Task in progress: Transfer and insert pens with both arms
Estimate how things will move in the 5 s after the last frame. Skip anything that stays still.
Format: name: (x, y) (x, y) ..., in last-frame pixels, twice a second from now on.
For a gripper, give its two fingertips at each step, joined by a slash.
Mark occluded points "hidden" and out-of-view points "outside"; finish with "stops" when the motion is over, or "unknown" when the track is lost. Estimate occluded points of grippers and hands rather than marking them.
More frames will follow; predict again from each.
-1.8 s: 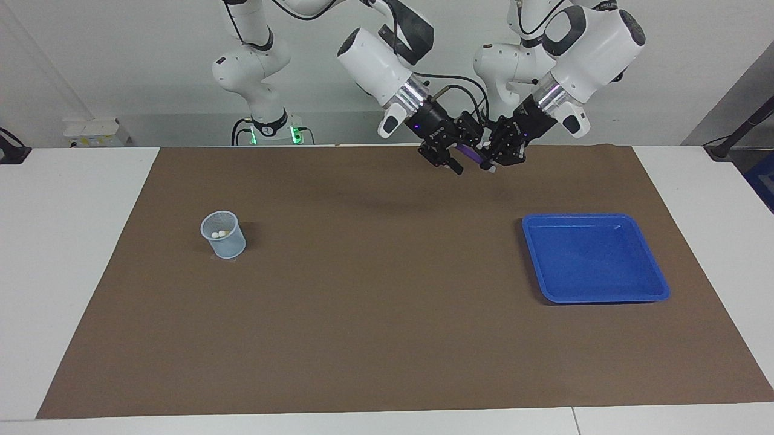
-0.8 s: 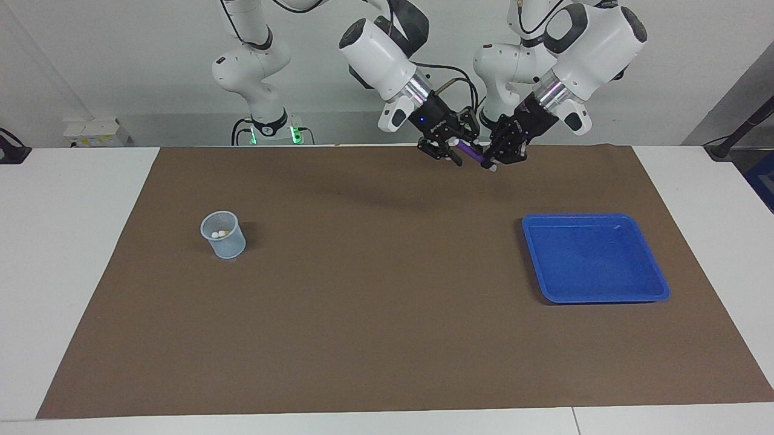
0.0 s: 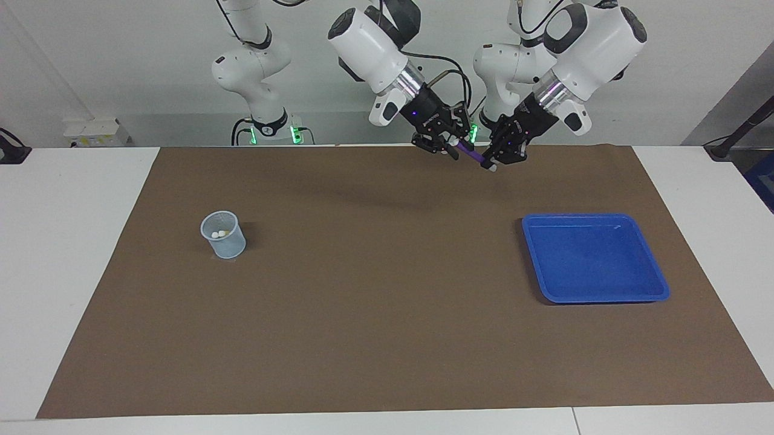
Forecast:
purple pen with white ends: (474, 155) (474, 155) (474, 155) (469, 160) (445, 176) (366, 191) (279, 202) (227, 206) (219, 210) (222, 217) (225, 224)
robot's left gripper: (485, 167)/(483, 162) (484, 166)/(483, 162) (484, 166)/(483, 161) (491, 171)/(484, 150) (498, 172)/(493, 151) (522, 171)/(528, 153) (547, 164)/(569, 154) (566, 156)/(596, 150) (580, 155)/(610, 148) stops
robot's right gripper: (459, 157)/(473, 149) (465, 153)/(472, 149) (466, 153)/(472, 149) (461, 157)/(468, 153) (443, 170)/(450, 167) (366, 189)/(373, 185) (262, 203)/(270, 199) (214, 203)/(222, 200) (214, 207)/(221, 204) (214, 214)/(222, 211) (218, 218)/(225, 215)

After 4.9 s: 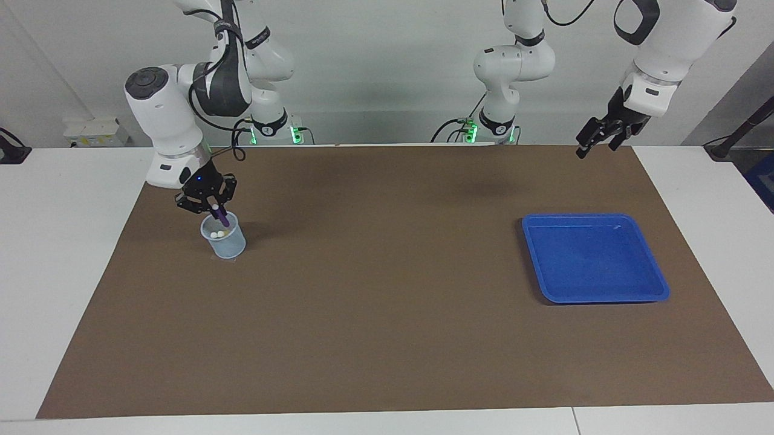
purple pen with white ends: (225, 222) (227, 230) (228, 236) stops
robot's left gripper: (582, 155)/(612, 148) (584, 154)/(614, 146) (598, 145)/(630, 137) (584, 148)/(619, 142) (583, 147)/(619, 140) (584, 148)/(621, 142) stops
robot's right gripper: (217, 218)/(224, 215) (221, 221)/(228, 217) (215, 223)/(233, 214) (213, 223)/(235, 213) (212, 223)/(234, 214) (210, 223)/(233, 213) (197, 199)/(222, 188) (197, 167)/(232, 154) (196, 154)/(239, 140) (193, 162)/(236, 147) (193, 158)/(237, 147)

